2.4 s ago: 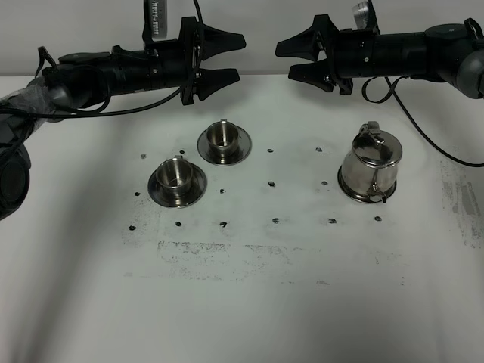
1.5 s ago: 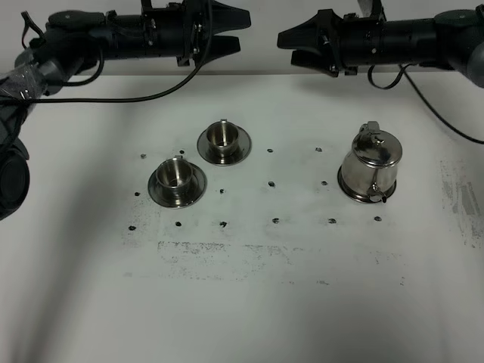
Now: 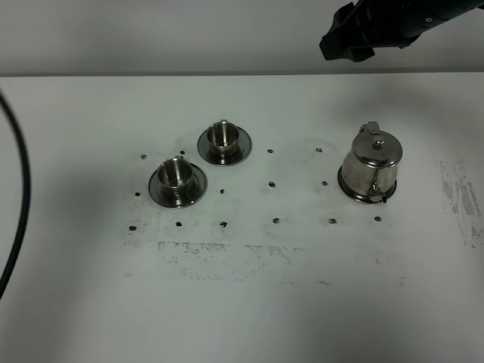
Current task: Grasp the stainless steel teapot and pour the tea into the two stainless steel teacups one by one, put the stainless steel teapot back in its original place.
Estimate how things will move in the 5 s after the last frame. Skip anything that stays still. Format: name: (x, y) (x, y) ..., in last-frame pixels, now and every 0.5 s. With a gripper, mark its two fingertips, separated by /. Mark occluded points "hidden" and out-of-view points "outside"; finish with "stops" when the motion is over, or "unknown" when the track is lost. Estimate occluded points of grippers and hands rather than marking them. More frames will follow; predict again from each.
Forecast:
right gripper: (355, 58)/(363, 57) (355, 55)/(363, 54) (354, 51)/(362, 51) (354, 48)/(362, 47) (349, 59)/(357, 58) (341, 76)/(347, 75) (345, 105)/(352, 103) (349, 119)/(356, 117) (360, 127)/(366, 126) (380, 131)/(386, 129) (397, 136)/(404, 134)

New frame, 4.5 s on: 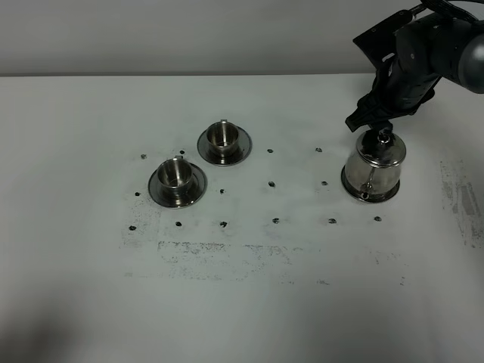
stainless steel teapot: (376, 163) (380, 164) (380, 165) (381, 166) (382, 168) (383, 169) (383, 170) (384, 171) (384, 172) (383, 174) (381, 176)
stainless steel teapot saucer: (371, 180) (374, 181) (376, 181) (377, 183) (378, 184) (379, 186) (379, 187) (379, 188) (379, 190) (378, 192) (376, 194)
right gripper: (379, 131)/(386, 129) (396, 136)/(403, 134) (410, 109)/(417, 106) (411, 124)/(417, 121) (412, 138)/(418, 135) (414, 153)/(419, 150) (424, 160)/(429, 157) (434, 167)/(440, 165) (445, 174)/(451, 172) (433, 176)/(439, 173) (419, 177)/(426, 173)

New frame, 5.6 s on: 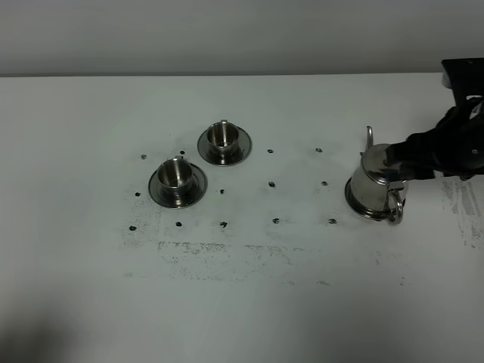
stainless steel teapot: (379, 178) (379, 178) (379, 178) (377, 177) (377, 176) (375, 171) (375, 152) (334, 142) (279, 137) (247, 142) (220, 150)
right gripper: (404, 178)/(410, 174) (381, 189)/(397, 184) (373, 188)/(408, 178) (375, 197)/(414, 188) (374, 201)/(408, 194) (381, 199)/(396, 195) (386, 184)/(395, 180) (356, 176)/(363, 171) (315, 163)/(320, 157) (286, 160)/(290, 154) (261, 162)/(263, 156)

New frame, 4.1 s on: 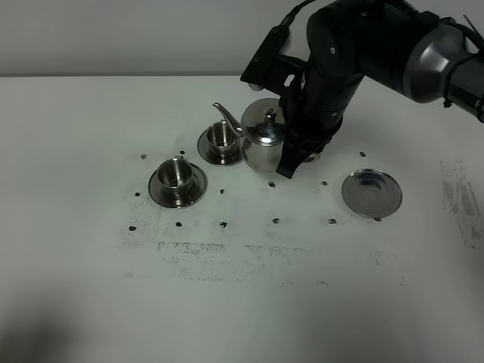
stainless steel teapot: (267, 135) (240, 144) (213, 152) (208, 155) (218, 153) (227, 151) (231, 153) (229, 152) (228, 146) (227, 141) (228, 137)
right gripper: (306, 159)/(311, 153) (280, 161)/(284, 154) (255, 163)/(257, 156) (251, 163)/(251, 156) (260, 163)/(260, 156) (269, 162)/(270, 155) (273, 163)/(273, 157) (273, 160)/(272, 153) (273, 152)/(272, 145) (273, 144)/(271, 137) (274, 138)/(271, 131)

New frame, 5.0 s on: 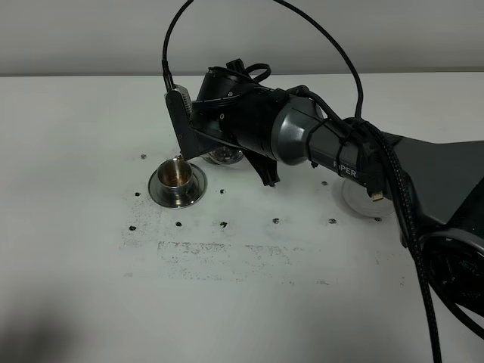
stainless steel teapot: (228, 137) (229, 135) (228, 133) (227, 132) (225, 132) (223, 131) (222, 131) (219, 130) (219, 130) (223, 133) (227, 135)
right gripper: (274, 138)/(271, 131) (273, 133)/(271, 127) (272, 129)/(270, 122) (269, 124)/(267, 117) (267, 120)/(264, 114) (264, 117)/(260, 111) (261, 114)/(258, 108) (258, 112)/(255, 106) (257, 110)/(254, 104) (264, 121)/(261, 115) (271, 132)/(268, 125)

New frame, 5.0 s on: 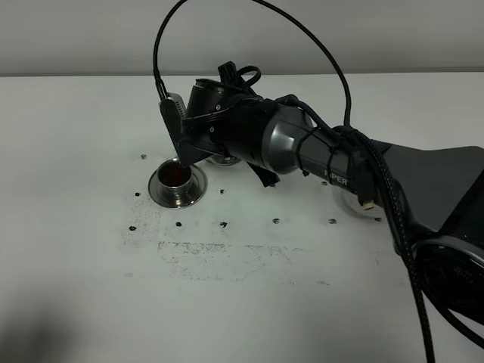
stainless steel teapot: (227, 135) (215, 167) (203, 199) (199, 212) (200, 196) (226, 152) (268, 105) (275, 118) (274, 108) (272, 101) (273, 99)
right gripper: (271, 132)/(268, 125) (257, 175)/(258, 169) (244, 219)/(248, 212) (236, 239)/(242, 233) (238, 220)/(244, 214) (266, 169)/(269, 163) (309, 113)/(310, 107) (316, 120)/(315, 114) (316, 102)/(313, 96) (312, 88)/(309, 82) (312, 81)/(309, 76)

